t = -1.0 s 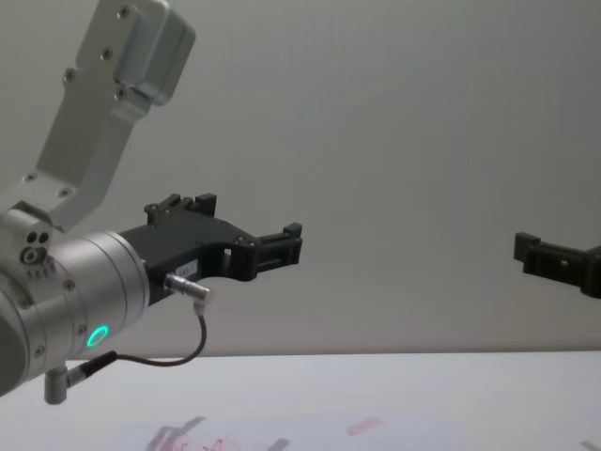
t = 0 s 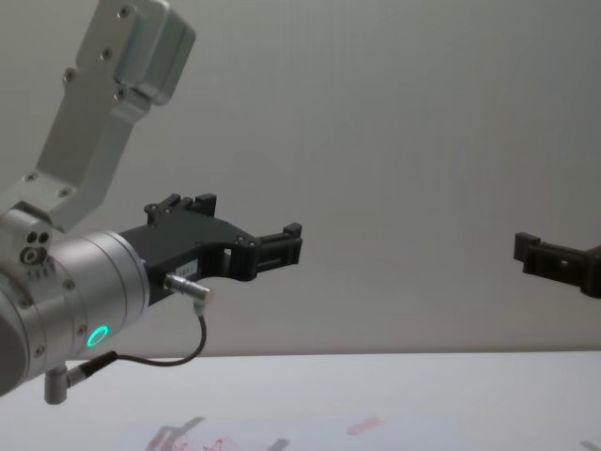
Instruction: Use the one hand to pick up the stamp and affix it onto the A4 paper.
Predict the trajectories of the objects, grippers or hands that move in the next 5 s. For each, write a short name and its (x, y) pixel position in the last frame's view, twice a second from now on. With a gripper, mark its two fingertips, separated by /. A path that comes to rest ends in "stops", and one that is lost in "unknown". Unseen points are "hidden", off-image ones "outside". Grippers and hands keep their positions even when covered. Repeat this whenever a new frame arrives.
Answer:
right gripper: (519, 246)/(599, 222) (551, 273)/(599, 247) (577, 294)/(599, 268) outside outside outside outside outside outside outside (498, 344)/(530, 336)

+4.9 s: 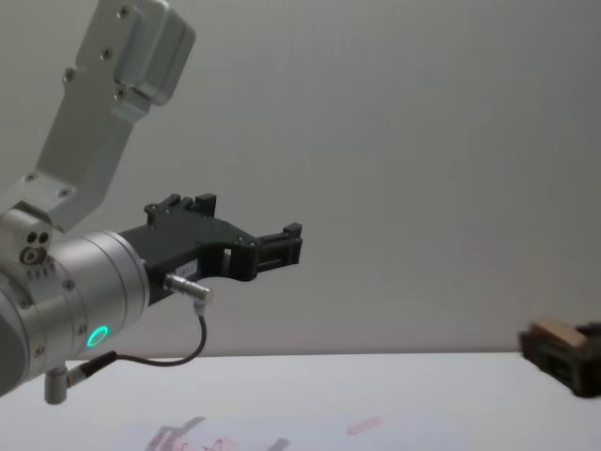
wooden stamp: (557, 347) (425, 349) (347, 435) (339, 444) (333, 421) (382, 328) (508, 288) hidden hidden hidden hidden
right gripper: (524, 343)/(556, 335) (396, 346)/(428, 338) (321, 440)/(353, 429) (317, 447)/(350, 443) (311, 422)/(343, 418) (357, 325)/(388, 319) (479, 285)/(510, 279) outside outside outside outside

